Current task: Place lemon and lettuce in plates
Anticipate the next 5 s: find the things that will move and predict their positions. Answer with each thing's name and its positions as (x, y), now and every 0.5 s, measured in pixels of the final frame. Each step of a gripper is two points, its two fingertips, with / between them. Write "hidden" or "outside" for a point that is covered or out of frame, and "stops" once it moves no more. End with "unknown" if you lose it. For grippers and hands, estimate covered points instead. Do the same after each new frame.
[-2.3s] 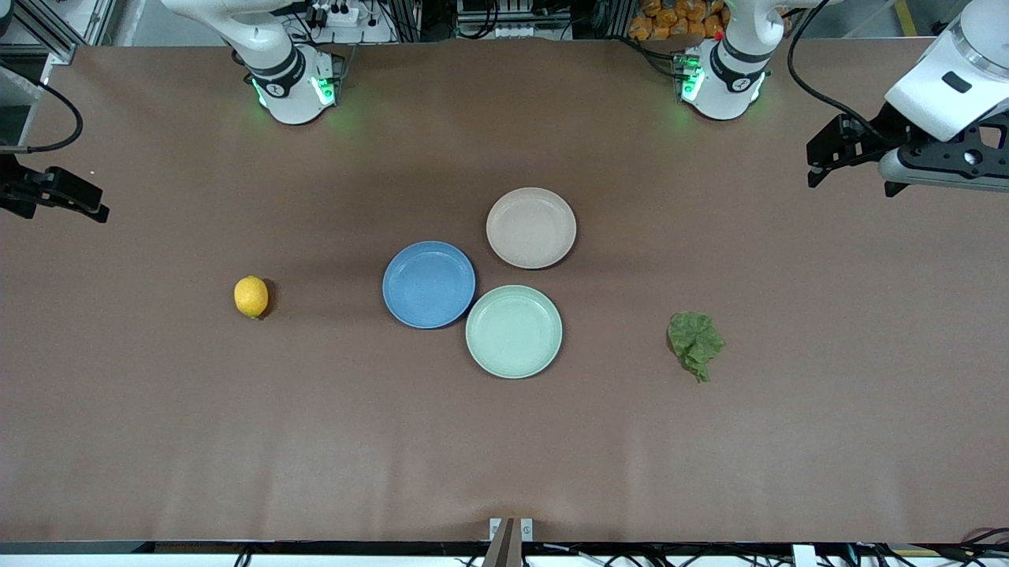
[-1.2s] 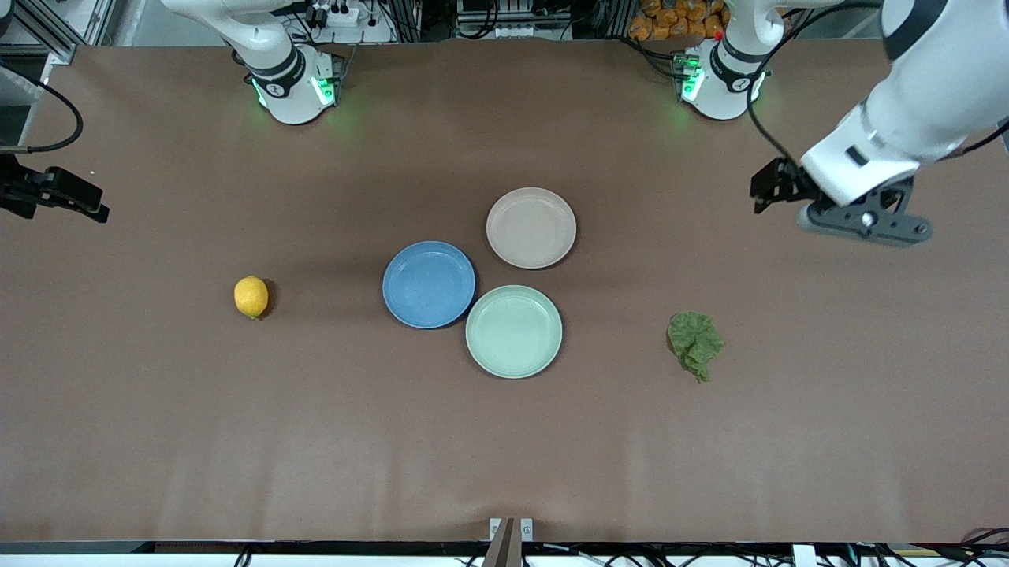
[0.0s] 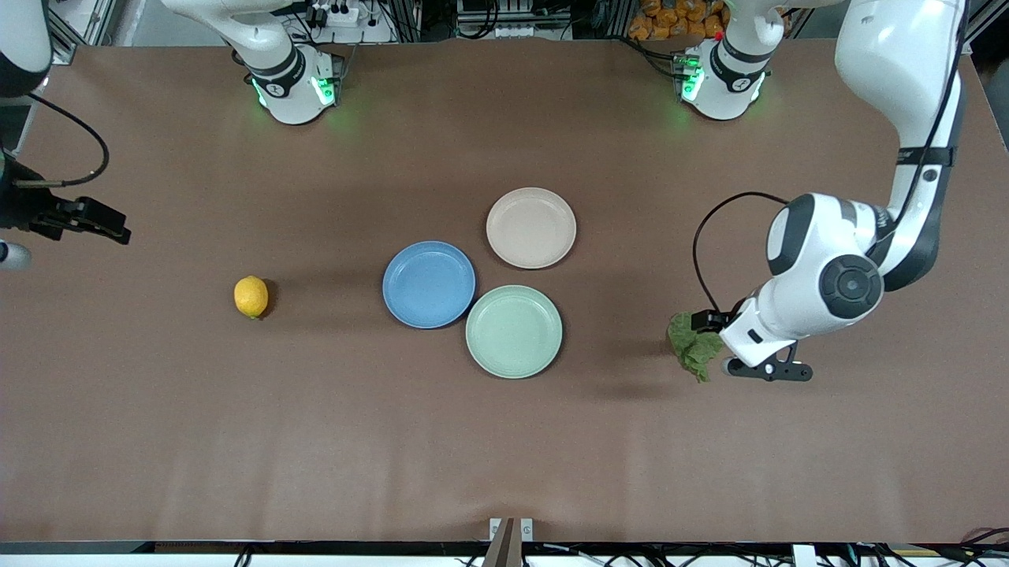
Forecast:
yellow lemon: (251, 296) (251, 296) (251, 296) (251, 296) (251, 296) (251, 296) (251, 299) (252, 301) (252, 302) (268, 303) (310, 300)
robot's left gripper: (700, 331)/(748, 334) (683, 352)/(727, 349) (673, 355)/(715, 351) (672, 352)/(713, 349) (671, 354)/(709, 351) (686, 356)/(699, 355) (688, 355)/(690, 355) (688, 341)/(689, 341) (667, 308)/(668, 308) (604, 270)/(605, 270) (549, 226)/(550, 226)
robot's right gripper: (65, 235)/(127, 239) (121, 256)/(173, 259) (159, 272)/(206, 273) (192, 276)/(236, 276) (213, 285)/(256, 285) (220, 291)/(261, 290) (228, 297)/(267, 296) (236, 300)/(273, 299) (245, 302)/(269, 302) (257, 304)/(281, 302) (306, 304)/(330, 303)

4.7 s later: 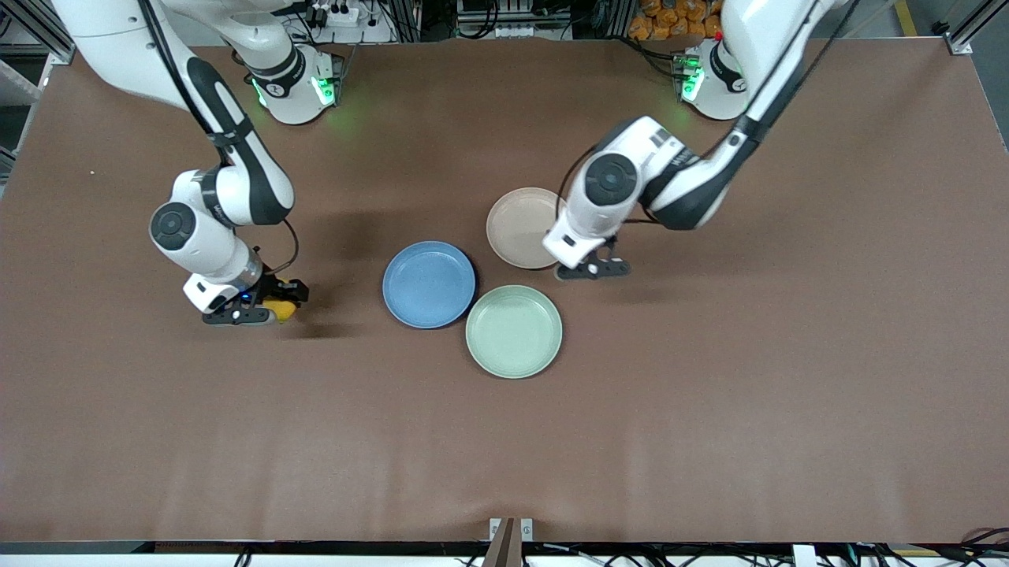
yellow lemon: (279, 304) (335, 297) (382, 283) (404, 281) (424, 280) stops
robot's left gripper: (575, 248)/(576, 248) (537, 216)/(538, 216) (522, 215)/(531, 214) (505, 224)/(543, 219) (522, 262)/(563, 254) (560, 302)/(602, 291) (593, 320)/(637, 309) (645, 310)/(692, 311) (693, 283)/(741, 285) (746, 260)/(802, 260) (794, 212)/(859, 211)
robot's right gripper: (274, 305)/(298, 304) (331, 297)/(355, 297) (377, 282)/(402, 282) (405, 277)/(429, 278) (419, 280)/(443, 282) (416, 281)/(444, 287) (400, 277)/(439, 288) (362, 292)/(404, 306) (261, 299)/(308, 310) (182, 289)/(233, 295) (143, 274)/(197, 281)

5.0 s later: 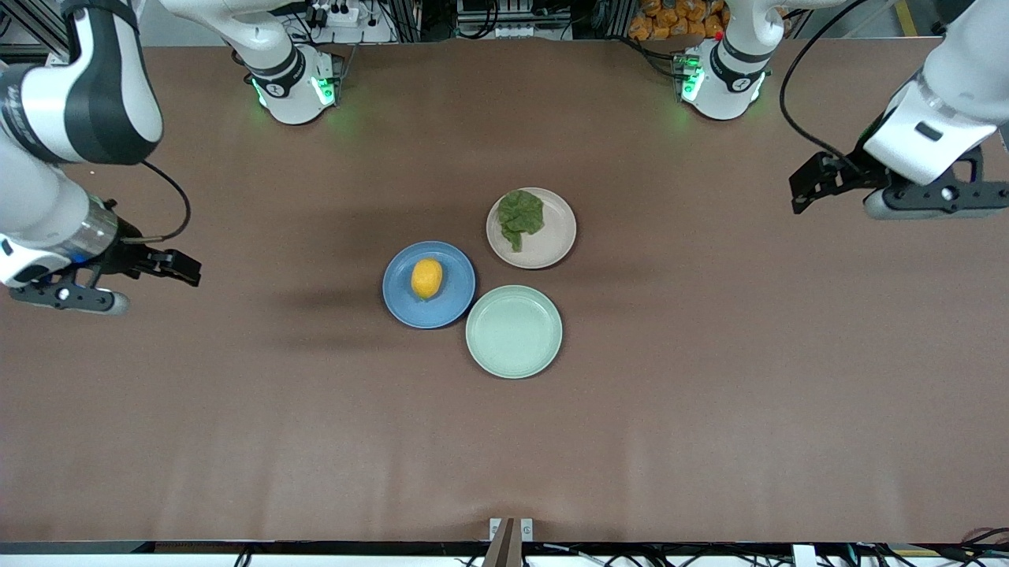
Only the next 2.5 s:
robot's left gripper: (795, 211)/(860, 210) (802, 182)/(869, 182) (815, 178)/(884, 181) stops
robot's right gripper: (142, 274)/(195, 281) (81, 250)/(143, 255) (41, 236)/(110, 242) (31, 218)/(102, 224) (50, 203)/(118, 209) (57, 202)/(123, 207)

